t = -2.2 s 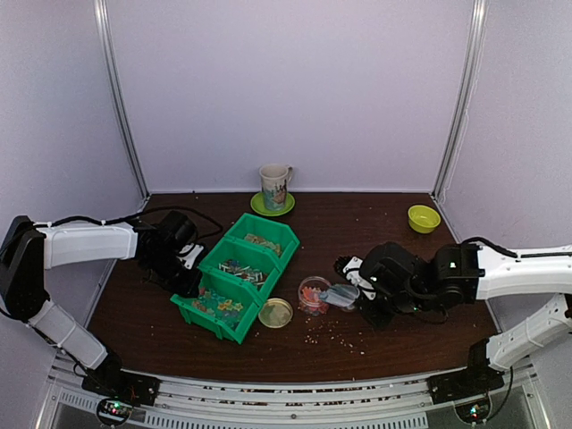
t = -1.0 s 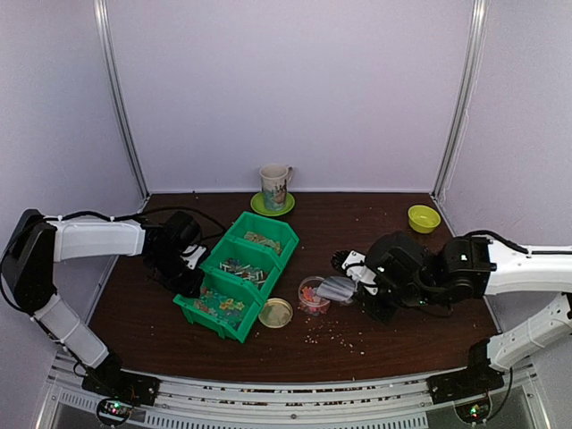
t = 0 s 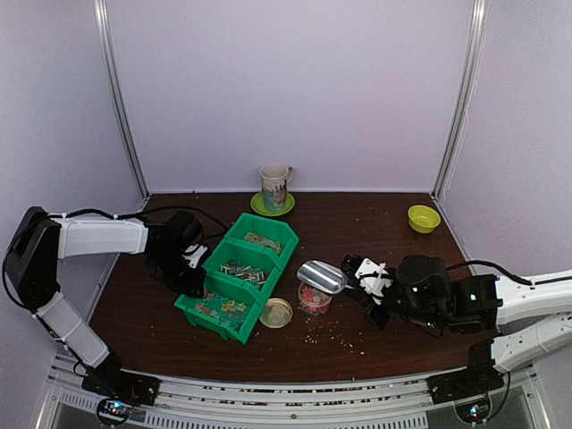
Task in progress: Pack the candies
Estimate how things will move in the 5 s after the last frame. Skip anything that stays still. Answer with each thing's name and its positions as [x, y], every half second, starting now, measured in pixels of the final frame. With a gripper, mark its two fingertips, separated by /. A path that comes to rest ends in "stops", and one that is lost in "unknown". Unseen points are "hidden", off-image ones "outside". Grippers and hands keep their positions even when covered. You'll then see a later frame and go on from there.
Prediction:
green three-compartment candy bin: [240, 277] [240, 277] [240, 277] [240, 277] [240, 277] [240, 277] [239, 277] [236, 278] [233, 279] [229, 279] [226, 282]
metal scoop: [333, 282] [331, 274] [331, 272] [329, 272] [326, 274] [321, 275] [318, 275] [310, 268] [310, 264] [298, 262] [269, 277]
robot's left gripper: [194, 294]/[202, 296] [185, 276]/[201, 281] [193, 245]/[209, 247] [208, 251]/[223, 251] [211, 261]/[222, 262] [215, 264]/[222, 265] [217, 268]/[222, 269] [216, 271]/[218, 271] [217, 279]/[219, 278] [215, 274]/[217, 274] [204, 278]/[206, 278]
robot's right gripper: [346, 291]/[348, 288] [345, 284]/[346, 281] [344, 280]/[346, 278] [343, 280]/[345, 278] [339, 285]/[340, 282] [334, 282]/[336, 280] [332, 283]/[334, 281] [321, 273]/[323, 270] [326, 269]/[327, 266] [317, 261]/[319, 258] [289, 276]/[290, 273]

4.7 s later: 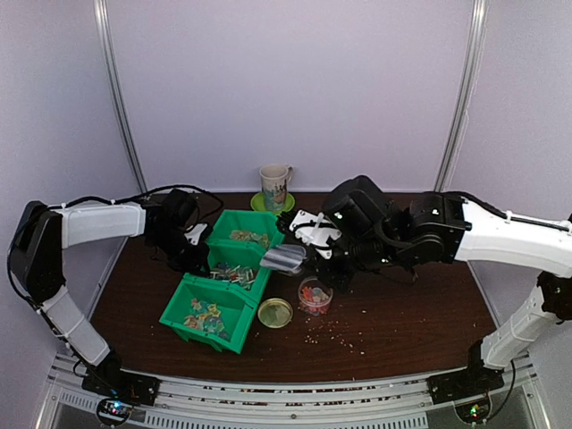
green three-compartment candy bin: [228, 279] [224, 284] stops
metal scoop: [294, 261] [256, 285] [238, 286] [229, 285] [226, 285] [227, 286] [232, 288] [238, 290] [244, 288] [254, 283] [276, 281]
robot's right gripper: [307, 264]/[308, 261] [281, 281]/[282, 278] [274, 285]/[274, 282] [259, 288]/[260, 286] [251, 293]/[252, 290] [240, 292]/[241, 290] [245, 296]/[246, 294] [255, 297]/[257, 295] [257, 295]/[259, 293] [266, 291]/[267, 289] [287, 283]/[289, 281]

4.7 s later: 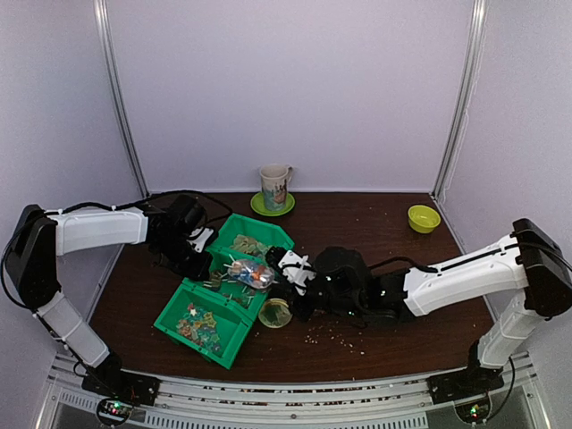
metal scoop: [260, 278] [289, 283] [318, 289] [343, 293] [346, 296] [350, 298] [353, 298] [339, 290] [296, 290] [261, 285] [242, 288]
robot's right gripper: [274, 286]/[275, 284] [298, 279]/[299, 277] [334, 286]/[336, 285] [352, 302]/[354, 300] [355, 304]/[357, 302] [359, 306]/[361, 304] [363, 305]/[364, 302] [349, 296]/[351, 293] [309, 291]/[310, 288] [280, 285]/[281, 283] [272, 285]/[273, 282]

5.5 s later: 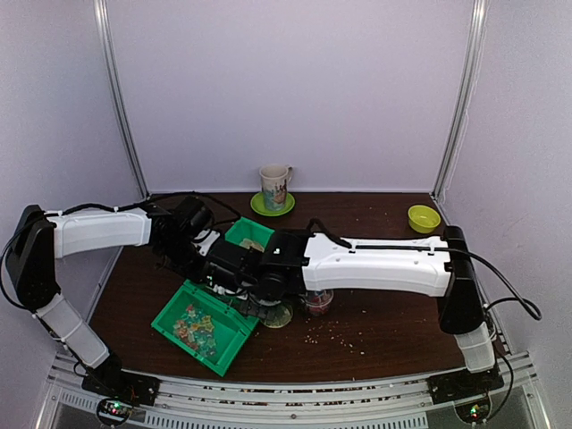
metal scoop: [224, 287] [224, 288] [229, 289] [234, 290] [240, 289] [245, 287] [262, 281] [297, 271] [331, 282] [340, 293] [333, 296]
robot's right gripper: [260, 293]/[260, 290] [244, 293]/[245, 290] [244, 297]/[246, 294] [248, 297]/[250, 295] [251, 296]/[252, 295] [257, 298]/[259, 296] [269, 293]/[270, 291] [308, 276]/[310, 273] [346, 291]/[348, 289] [353, 300]/[355, 297] [347, 300]/[348, 297]

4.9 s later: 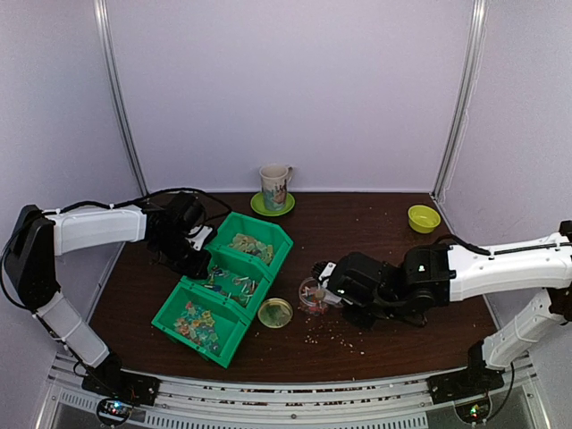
green three-compartment candy bin: [223, 287] [223, 287] [222, 288] [215, 293] [210, 295] stops
metal scoop: [333, 296] [330, 292] [317, 276] [282, 274] [255, 269] [249, 262] [243, 256] [240, 253] [242, 257] [244, 258] [245, 260]
robot's left gripper: [204, 276]/[206, 277] [204, 276]/[206, 277] [203, 277]/[206, 278] [196, 286]/[198, 287] [189, 277]/[191, 278] [189, 276]/[191, 278] [191, 273]/[193, 275] [190, 272]/[192, 274] [189, 275]/[191, 277] stops
robot's right gripper: [348, 299]/[349, 297] [345, 298]/[347, 295] [336, 276]/[338, 274] [307, 266]/[308, 263] [285, 279]/[286, 276] [282, 273]/[283, 271] [278, 268]/[279, 266] [273, 271]/[274, 269] [269, 272]/[270, 270] [265, 272]/[267, 270] [271, 270]/[272, 268]

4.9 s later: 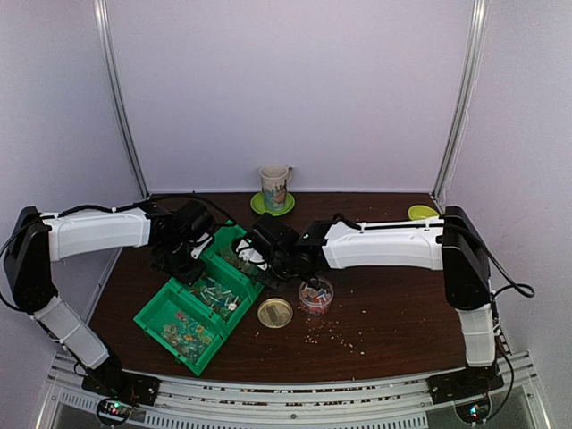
metal scoop: [246, 260] [243, 263] [251, 260] [256, 265] [248, 266] [249, 259] [254, 265] [265, 265] [274, 262] [287, 254] [323, 261]
robot's left gripper: [189, 277]/[191, 278] [193, 277]/[195, 278] [191, 277]/[193, 278] [193, 282]/[195, 283] [192, 282]/[194, 283] [199, 282]/[201, 284] [196, 285]/[198, 287] [201, 280]/[203, 282] [200, 277]/[203, 279] [198, 276]/[200, 277] [195, 275]/[198, 276]
robot's right gripper: [269, 271]/[271, 268] [273, 271]/[274, 269] [269, 274]/[271, 272] [267, 273]/[269, 271] [263, 277]/[264, 275] [258, 268]/[260, 266] [262, 273]/[264, 272] [273, 273]/[275, 271] [281, 270]/[283, 269] [296, 261]/[298, 259] [334, 271]/[335, 269]

